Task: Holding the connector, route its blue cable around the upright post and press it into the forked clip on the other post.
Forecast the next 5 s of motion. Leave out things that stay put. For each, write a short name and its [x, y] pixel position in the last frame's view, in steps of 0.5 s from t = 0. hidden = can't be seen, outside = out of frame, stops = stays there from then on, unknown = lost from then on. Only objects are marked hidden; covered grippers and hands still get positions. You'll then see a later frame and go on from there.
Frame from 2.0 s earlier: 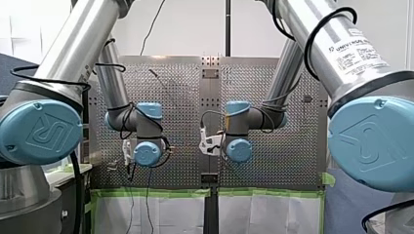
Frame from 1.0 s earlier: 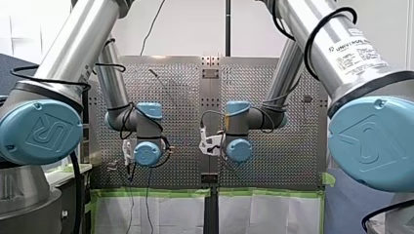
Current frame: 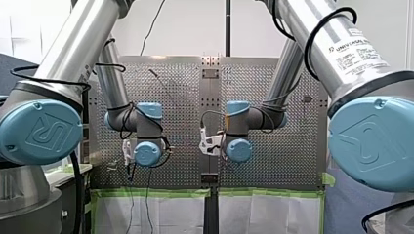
blue cable with connector: [155, 169] [155, 169] [155, 169] [155, 169] [155, 170] [154, 172] [154, 174] [152, 175] [154, 171] [154, 163] [151, 154]
robot's left gripper: [163, 143] [163, 143] [163, 143] [163, 143] [162, 146] [161, 147] [161, 147] [161, 148] [162, 141] [159, 126] [155, 118]
robot's right gripper: [222, 138] [222, 138] [222, 138] [222, 138] [222, 138] [222, 138] [212, 145] [208, 161] [210, 148] [207, 118] [203, 101]

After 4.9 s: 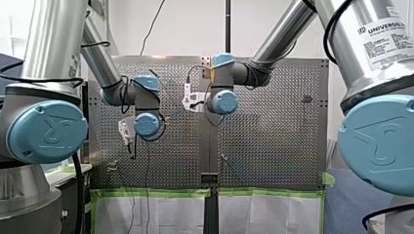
blue cable with connector: [151, 156] [149, 146] [144, 133] [142, 128] [140, 125] [138, 126] [139, 129] [143, 134] [146, 139] [149, 142] [153, 146]
robot's left gripper: [156, 120] [152, 103] [143, 79] [140, 65] [135, 61] [130, 55] [132, 60] [135, 75] [139, 83] [139, 94] [143, 93]
robot's right gripper: [203, 103] [206, 85] [205, 71] [203, 70] [201, 64] [202, 52] [202, 60] [203, 68] [203, 82] [203, 94] [208, 110]

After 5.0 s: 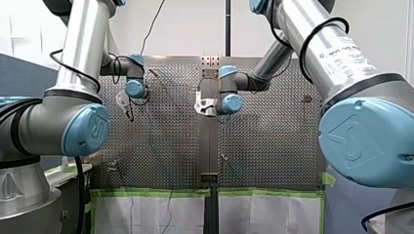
blue cable with connector: [153, 146] [159, 149] [164, 146] [171, 141] [178, 139] stops
robot's right gripper: [208, 110] [225, 119] [248, 129] [266, 160] [275, 180] [276, 197] [274, 205] [271, 192] [272, 175] [272, 166] [271, 166]

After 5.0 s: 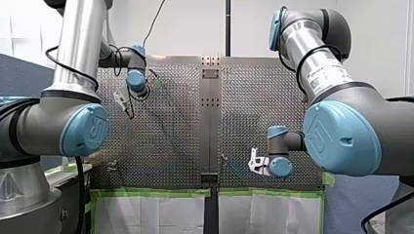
robot's left gripper: [141, 93] [132, 81] [124, 67] [131, 68] [140, 55] [151, 60] [149, 62] [144, 64] [137, 65] [133, 65] [141, 65]

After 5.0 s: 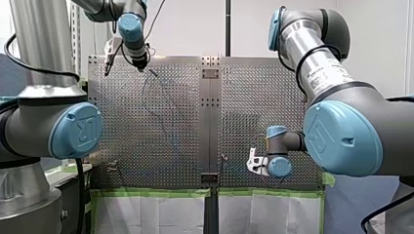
robot's left gripper: [141, 65] [157, 77] [165, 81] [165, 82] [164, 89] [159, 88] [163, 84] [162, 89] [163, 87] [165, 90] [157, 87]

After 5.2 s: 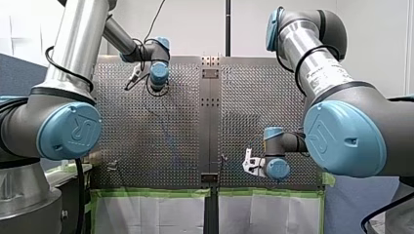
robot's left gripper: [158, 87] [160, 92] [160, 99] [161, 109] [163, 116] [163, 118] [164, 129] [166, 136] [168, 156] [175, 162] [188, 163]

